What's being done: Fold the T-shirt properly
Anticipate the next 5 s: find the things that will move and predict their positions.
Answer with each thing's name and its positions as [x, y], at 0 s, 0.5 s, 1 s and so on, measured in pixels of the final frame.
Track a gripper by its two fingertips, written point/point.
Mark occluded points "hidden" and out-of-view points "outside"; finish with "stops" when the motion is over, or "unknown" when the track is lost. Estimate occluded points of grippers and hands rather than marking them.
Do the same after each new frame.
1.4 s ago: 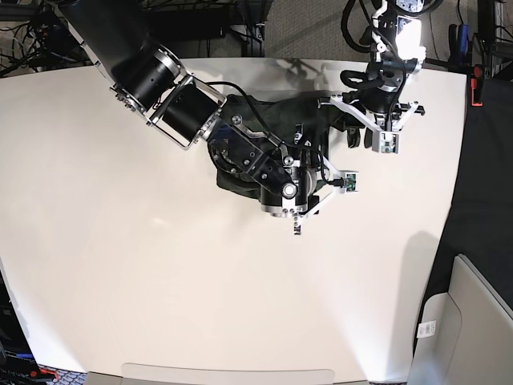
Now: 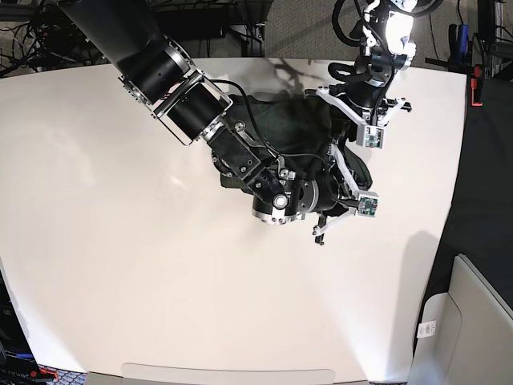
dark green T-shirt: [292, 148] [287, 147] [283, 147] [281, 146] [282, 143] [282, 140] [282, 140] [282, 140] [261, 156] [240, 173] [223, 188]
robot's left gripper: [348, 136]/[336, 135] [349, 131]/[337, 130] [346, 134]/[335, 133] [319, 112]/[317, 111] [331, 145]/[329, 144] [327, 180]/[325, 179] [352, 137]/[350, 137] [339, 114]/[337, 113] [338, 115]/[336, 114] [348, 118]/[346, 118] [354, 120]/[352, 120]
robot's right gripper: [359, 182]/[358, 186] [365, 191]/[358, 209] [295, 202]/[287, 219] [257, 190]/[256, 192] [240, 155]/[240, 157] [230, 126]/[230, 128] [234, 150]/[233, 152] [268, 138]/[267, 140] [260, 139]/[260, 140] [201, 179]/[200, 180] [227, 151]/[226, 153]

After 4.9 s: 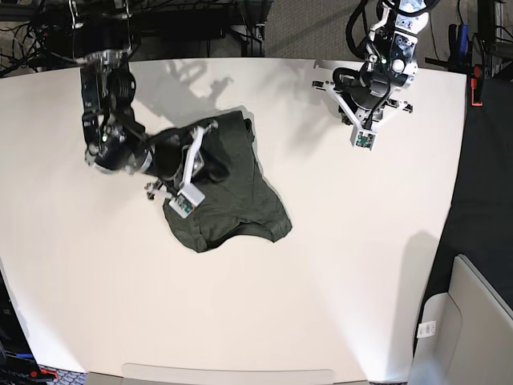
dark green T-shirt: [223, 187] [221, 192] [208, 219] [172, 238] [161, 240] stops
robot's left gripper: [348, 119]/[346, 118] [373, 138]/[371, 137] [383, 145]/[381, 145] [389, 146]/[387, 146] [389, 148]/[387, 148] [410, 127]/[409, 127] [427, 102]/[426, 103] [422, 75]/[421, 75] [421, 63]/[420, 64] [402, 24]/[401, 24] [366, 15]/[365, 15]
robot's right gripper: [224, 162]/[223, 163] [229, 161]/[228, 162] [223, 195]/[222, 196] [184, 219]/[183, 220] [182, 236]/[181, 237] [181, 193]/[179, 195] [154, 125]/[153, 126] [120, 83]/[119, 83] [97, 33]/[96, 33] outside [148, 1]/[147, 1]

